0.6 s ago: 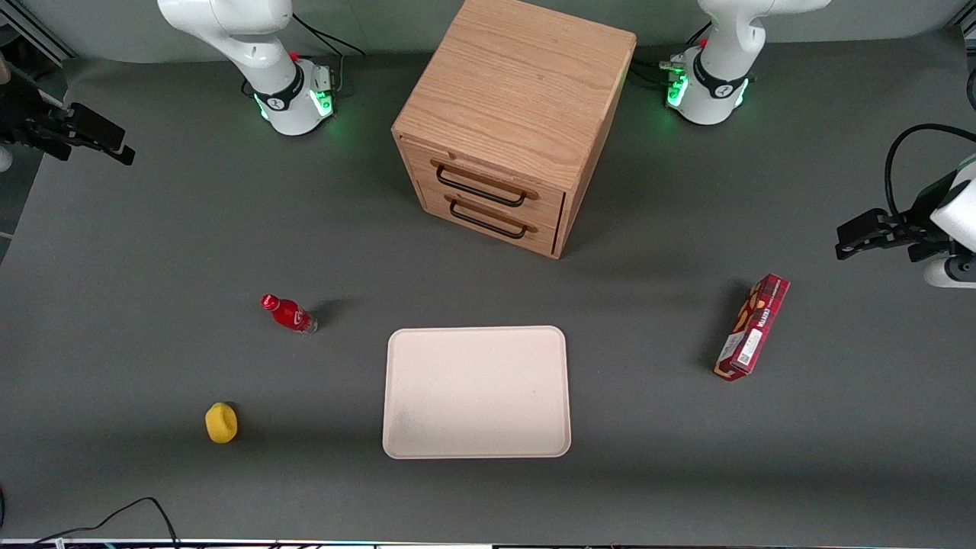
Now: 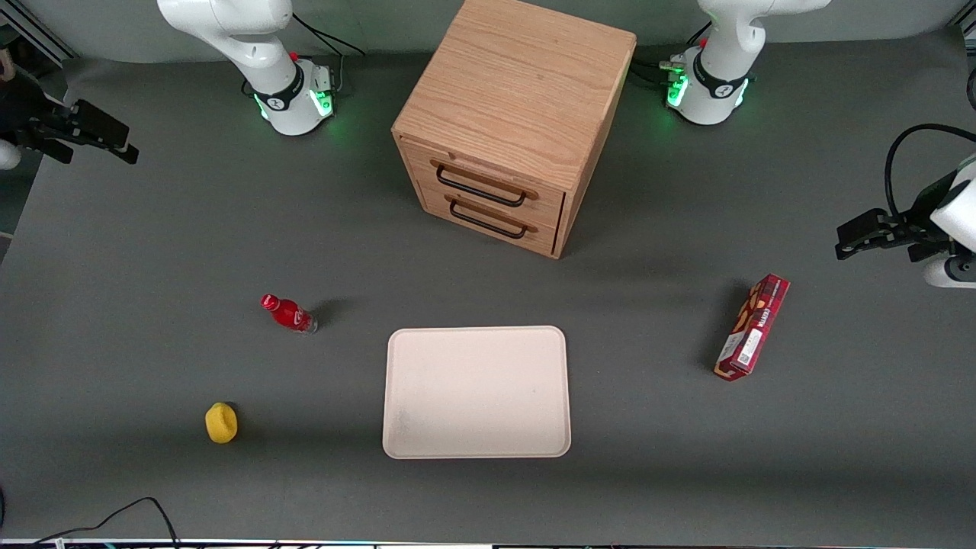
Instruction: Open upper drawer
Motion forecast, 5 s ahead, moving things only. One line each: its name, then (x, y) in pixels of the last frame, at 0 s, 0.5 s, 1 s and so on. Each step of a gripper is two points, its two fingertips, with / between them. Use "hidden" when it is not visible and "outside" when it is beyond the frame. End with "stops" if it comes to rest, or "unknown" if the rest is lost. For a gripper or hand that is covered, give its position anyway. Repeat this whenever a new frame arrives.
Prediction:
wooden upper drawer with black handle: (509, 124) (509, 124) (509, 124) (509, 124) (509, 124) (509, 124) (508, 126) (501, 142) (488, 170) (480, 186) (469, 211)
gripper: (74, 158)/(134, 159) (162, 166)/(218, 133) (337, 196)/(368, 145) (424, 234)/(445, 188) (455, 232)/(473, 187) (459, 224)/(476, 179) (459, 230)/(476, 187) (451, 259)/(470, 216) (440, 286)/(460, 243) (431, 306)/(452, 263) (412, 333)/(434, 289)

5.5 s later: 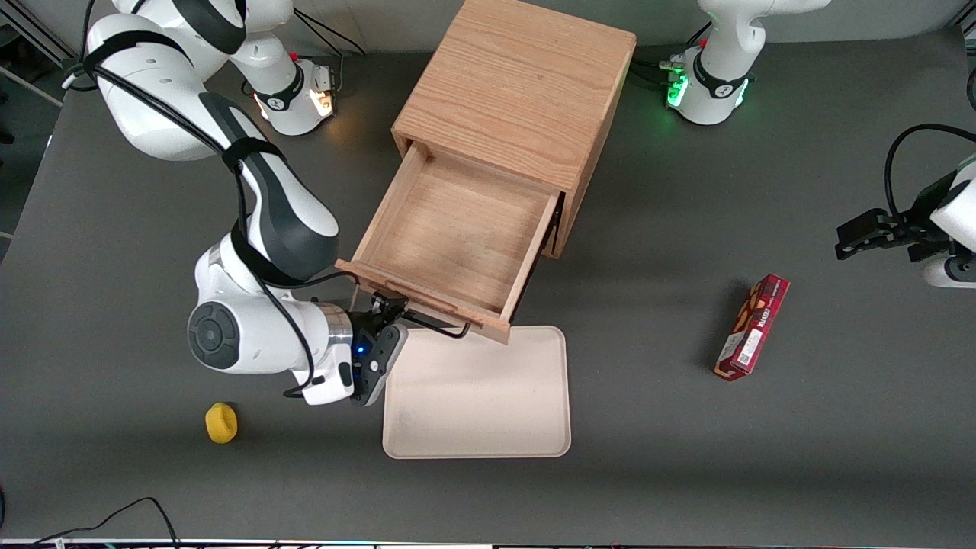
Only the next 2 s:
gripper: (387, 359)/(410, 315) (377, 355)/(399, 306) (310, 246)/(351, 190) (122, 168)/(185, 145) (112, 151)/(166, 144)

